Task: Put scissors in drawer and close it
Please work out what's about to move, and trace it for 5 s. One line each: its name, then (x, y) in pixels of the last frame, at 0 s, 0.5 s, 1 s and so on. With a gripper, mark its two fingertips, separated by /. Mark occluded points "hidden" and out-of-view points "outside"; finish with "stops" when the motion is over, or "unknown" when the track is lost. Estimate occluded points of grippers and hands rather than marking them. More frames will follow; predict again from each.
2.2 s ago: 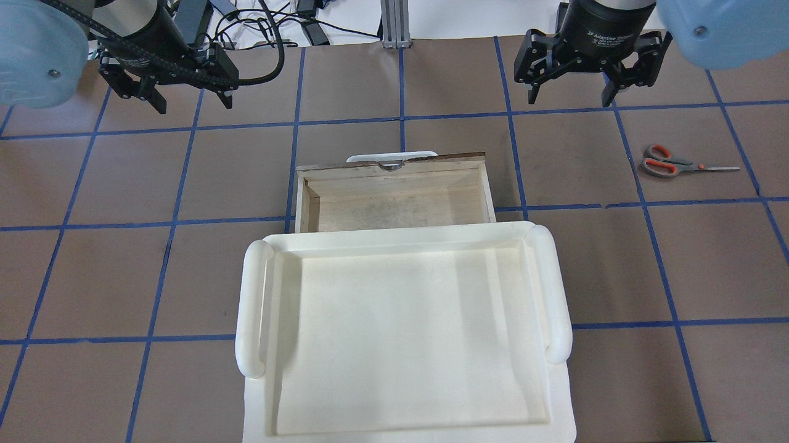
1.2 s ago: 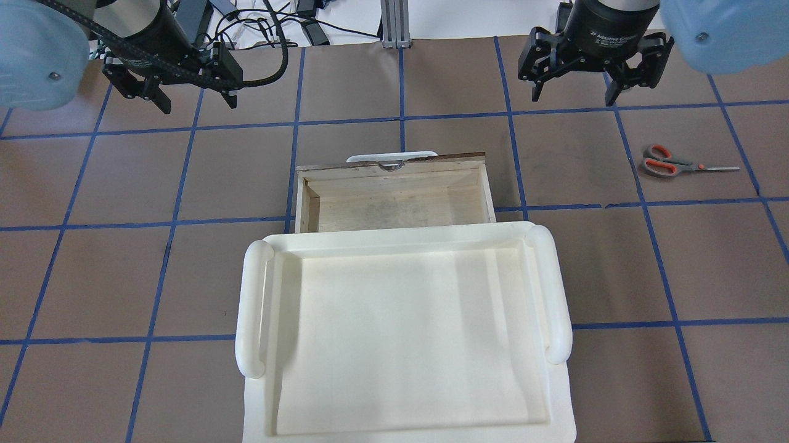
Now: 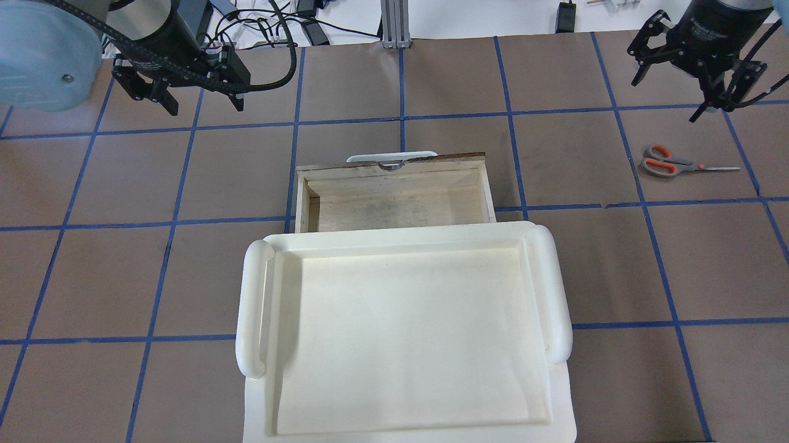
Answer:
orange and grey scissors: (682, 164) (682, 164) (682, 164) (682, 164) (682, 164) (682, 164) (682, 164) (682, 164) (680, 164) (678, 158) (673, 142)
robot's left gripper: (179, 110)/(239, 106) (179, 110)/(239, 105) (180, 110)/(240, 105) (181, 111)/(241, 106) (179, 110)/(239, 106) (172, 112)/(234, 108) (180, 125)/(240, 121) (199, 133)/(256, 126) stops
robot's right gripper: (641, 84)/(693, 117) (690, 89)/(720, 128) (690, 119)/(706, 155) (682, 136)/(692, 169) (681, 146)/(688, 177) (683, 151)/(691, 180) (686, 154)/(693, 182) (685, 159)/(691, 179) (683, 162)/(687, 175) (684, 156)/(687, 168) (676, 139)/(681, 153)

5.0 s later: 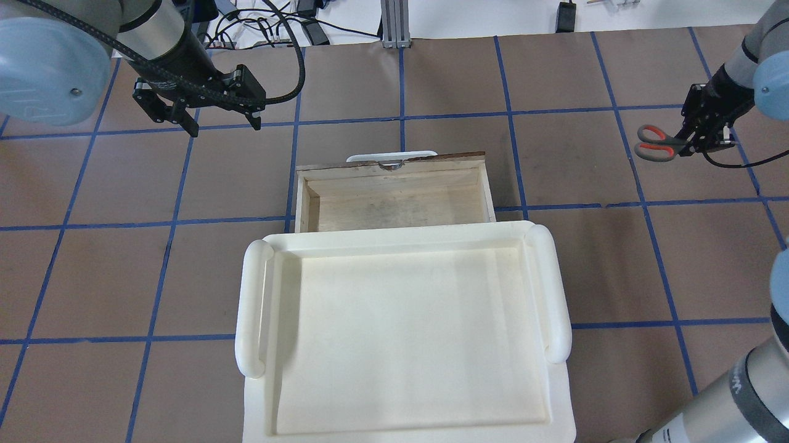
orange and grey scissors: (678, 144) (600, 138) (493, 156) (421, 180) (396, 189) (393, 198) (386, 207) (383, 214) stops
robot's left gripper: (200, 132)/(257, 125) (200, 132)/(257, 126) (198, 131)/(256, 124) (195, 132)/(253, 125) (185, 135)/(246, 128) (183, 140)/(243, 132) (176, 139)/(236, 130) (174, 138)/(235, 129) (173, 140)/(234, 132) (172, 150)/(233, 142) (176, 149)/(237, 141)
robot's right gripper: (680, 141)/(685, 154) (614, 132)/(620, 147) (487, 156)/(490, 173) (421, 177)/(421, 194) (399, 186)/(399, 202) (398, 195)/(397, 211) (389, 206)/(388, 221) (386, 212)/(385, 228) (386, 214)/(384, 232) (378, 189)/(377, 213) (444, 137)/(449, 159)

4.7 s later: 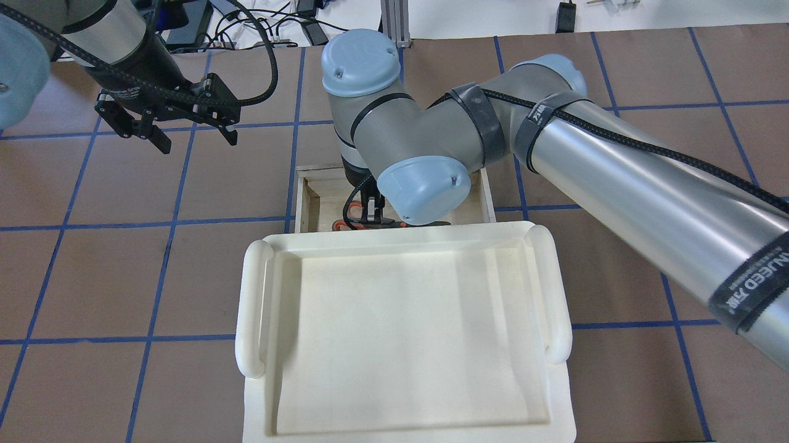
orange and grey scissors: (383, 220) (383, 220) (383, 220) (383, 220) (383, 220) (383, 220) (383, 220) (383, 224) (384, 232) (385, 239) hidden
wooden drawer with white handle: (394, 201) (394, 201) (394, 201) (394, 201) (394, 201) (394, 201) (394, 201) (395, 205) (397, 213) (398, 224) (399, 237)
robot's left gripper: (171, 150)/(232, 142) (182, 145)/(242, 138) (229, 115)/(286, 112) (285, 104)/(337, 100) (327, 121)/(374, 112) (347, 137)/(391, 127) (351, 153)/(394, 143) (350, 162)/(395, 153) (352, 169)/(399, 161) (352, 179)/(399, 171) (351, 192)/(399, 185)
robot's right gripper: (387, 172)/(388, 196) (478, 129)/(487, 151) (536, 117)/(567, 147) (543, 106)/(597, 135) (541, 102)/(607, 113) (535, 100)/(601, 104) (528, 98)/(595, 102) (528, 98)/(595, 101) (531, 108)/(599, 112) (537, 113)/(605, 117) (528, 116)/(596, 118)

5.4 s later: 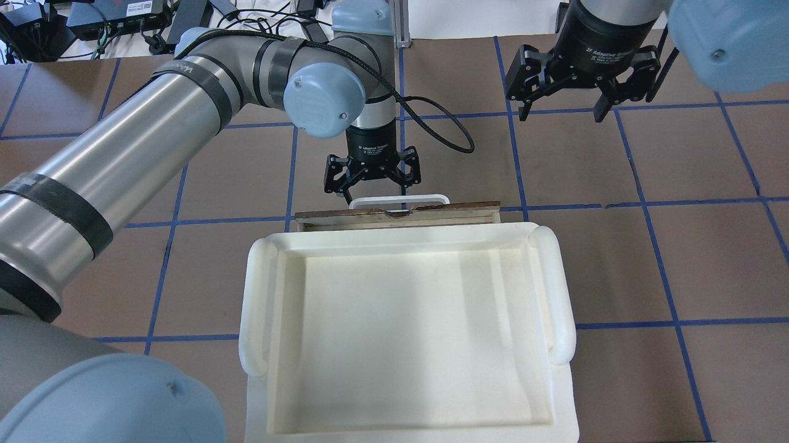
wooden drawer with white handle: (399, 247) (400, 263) (398, 273) hidden hidden hidden hidden hidden hidden hidden hidden
robot's left gripper: (351, 207)/(400, 201) (355, 225)/(404, 221) (353, 235)/(402, 231) (351, 243)/(401, 240) (351, 245)/(401, 242) (354, 246)/(404, 242) (347, 237)/(397, 232) (307, 180)/(358, 168) (236, 124)/(291, 116) (134, 84)/(197, 82) (109, 97)/(177, 97)

